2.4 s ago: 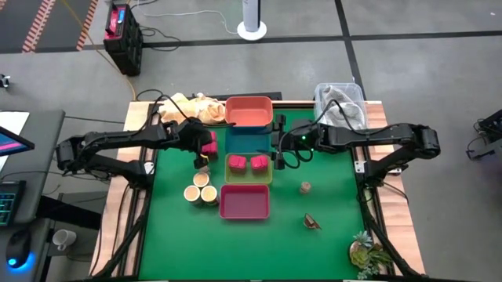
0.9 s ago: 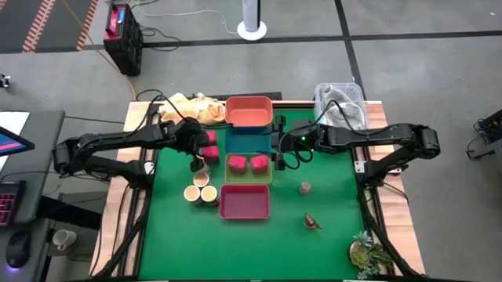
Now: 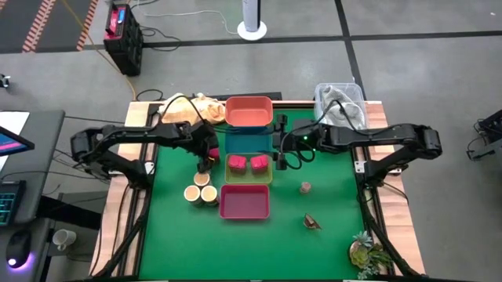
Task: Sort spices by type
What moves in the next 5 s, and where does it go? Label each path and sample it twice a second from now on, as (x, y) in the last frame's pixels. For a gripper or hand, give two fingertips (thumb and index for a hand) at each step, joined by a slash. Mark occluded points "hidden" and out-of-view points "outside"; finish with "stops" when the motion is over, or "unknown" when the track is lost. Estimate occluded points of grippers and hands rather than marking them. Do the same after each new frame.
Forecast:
pink spice box: (212, 154) (216, 151) (224, 167) (234, 172) (237, 172) stops
robot's left gripper: (213, 150)/(215, 159) (218, 144)/(219, 153) (227, 163)/(226, 174) (238, 168)/(237, 179) (239, 162)/(238, 173) (240, 162)/(239, 174) (239, 160)/(239, 175) (224, 139)/(225, 153) (210, 126)/(212, 138) (207, 130)/(209, 142) (201, 129)/(198, 141)
robot's right gripper: (259, 150)/(259, 133) (276, 137)/(279, 122) (279, 135)/(282, 119) (278, 138)/(281, 122) stops

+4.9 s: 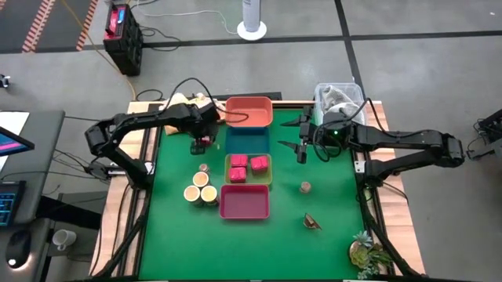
pink spice box: (206, 139) hidden hidden hidden hidden (208, 141) (212, 140) (213, 146) (211, 149) stops
human hand: outside outside outside outside (162, 280)/(168, 267) (169, 278)/(177, 263) (173, 277)/(183, 260) outside (182, 280)/(189, 274) (190, 280)/(199, 273) (196, 280)/(206, 274)
robot's left gripper: (203, 129)/(203, 142) (201, 134)/(194, 145) (208, 142)/(202, 154) (210, 129)/(205, 141) (212, 131)/(200, 137) (214, 139)/(197, 142) (216, 136)/(200, 138) (214, 140)/(200, 145) (218, 141)/(203, 144) (219, 147)/(204, 145) (224, 149)/(210, 148)

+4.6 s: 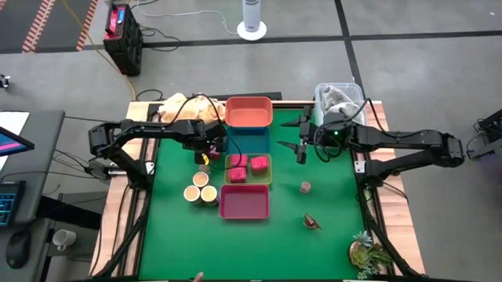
robot's left gripper: (220, 147)/(206, 146) (225, 149)/(211, 149) (224, 150)/(210, 150) (218, 149)/(203, 152) (218, 147)/(206, 151) (210, 143)/(201, 150) (208, 128)/(206, 139) (209, 128)/(212, 145) (209, 134)/(210, 152) stops

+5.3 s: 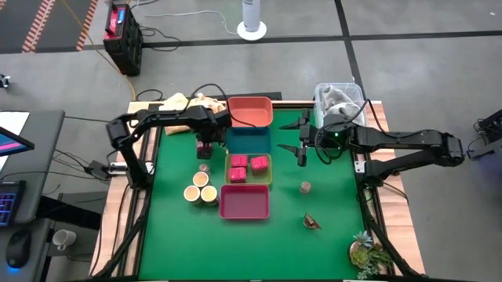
pink spice box: (204, 147) (204, 147) hidden hidden hidden hidden hidden hidden hidden hidden (221, 130)
robot's left gripper: (207, 137)/(205, 154) (206, 136)/(193, 150) (209, 136)/(192, 143) (211, 136)/(193, 142) (217, 141)/(198, 145) (212, 146)/(193, 145) (210, 145)/(192, 147) (210, 142)/(193, 141) (215, 140)/(200, 139) (216, 137)/(202, 141) (226, 121)/(220, 135)
robot's right gripper: (277, 144)/(279, 128) (277, 144)/(279, 128) (277, 144)/(279, 128) (277, 144)/(279, 128) (277, 145)/(279, 129) (277, 145)/(279, 129) (277, 145)/(279, 129) (277, 145)/(279, 129) (277, 145)/(279, 128) (277, 145)/(279, 128) (266, 142)/(270, 126)

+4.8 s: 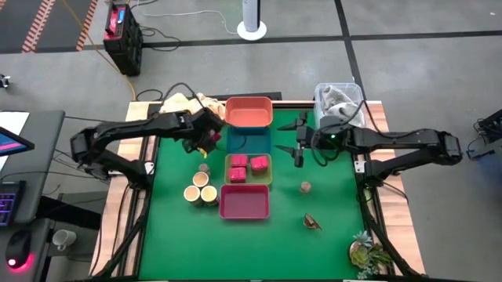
pink spice box: (213, 136) (227, 130) (231, 140) (229, 154) (226, 164) (224, 167) (224, 165) (223, 162) (209, 172) stops
small spice shaker jar: (204, 169) (204, 169) (204, 169) (204, 169) (204, 169) (204, 169) (204, 169) (204, 169) (194, 165) (177, 161) (176, 161)
robot's left gripper: (220, 130)/(208, 139) (230, 117)/(230, 135) (234, 135)/(234, 150) (232, 149)/(228, 163) (231, 158)/(225, 171) (231, 157)/(224, 170) (232, 156)/(225, 170) (235, 148)/(230, 165) (230, 140)/(225, 160) (203, 132)/(207, 151) (215, 149)/(213, 167)
robot's right gripper: (274, 145)/(277, 129) (255, 141)/(260, 125) (245, 160)/(242, 145) (235, 162)/(226, 150) (231, 166)/(221, 155) (228, 171)/(217, 160) (227, 168)/(218, 158) (229, 164)/(220, 153) (236, 157)/(231, 151) (254, 143)/(252, 135) (262, 144)/(261, 137)

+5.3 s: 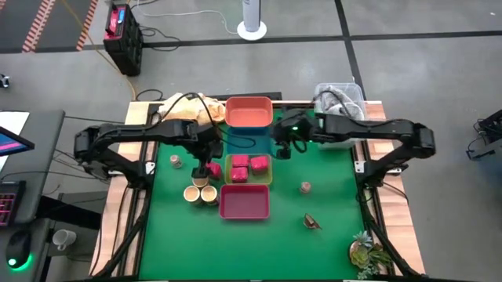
pink spice box: (212, 169) (212, 172) (213, 170) (215, 169) (229, 166) (243, 163) (251, 164) (258, 168) (256, 169) stops
round canister with cream top: (202, 181) (198, 181) (191, 181) stops
robot's left gripper: (217, 154)/(213, 172) (219, 159)/(212, 177) (216, 164)/(211, 179) (215, 164)/(212, 173) (219, 156)/(215, 165) (245, 157)/(242, 168) (258, 161)/(258, 171) (259, 160)/(259, 171) (256, 165)/(256, 175) (256, 164)/(255, 178) (250, 156)/(249, 170)
robot's right gripper: (267, 135)/(268, 128) (268, 129)/(271, 121) (267, 131)/(269, 123) (267, 132)/(269, 124) (269, 131)/(271, 123) (276, 118)/(279, 111) (289, 112)/(293, 106) (296, 116)/(300, 109) (295, 119)/(298, 112) (295, 119)/(298, 112) (295, 125)/(298, 117)

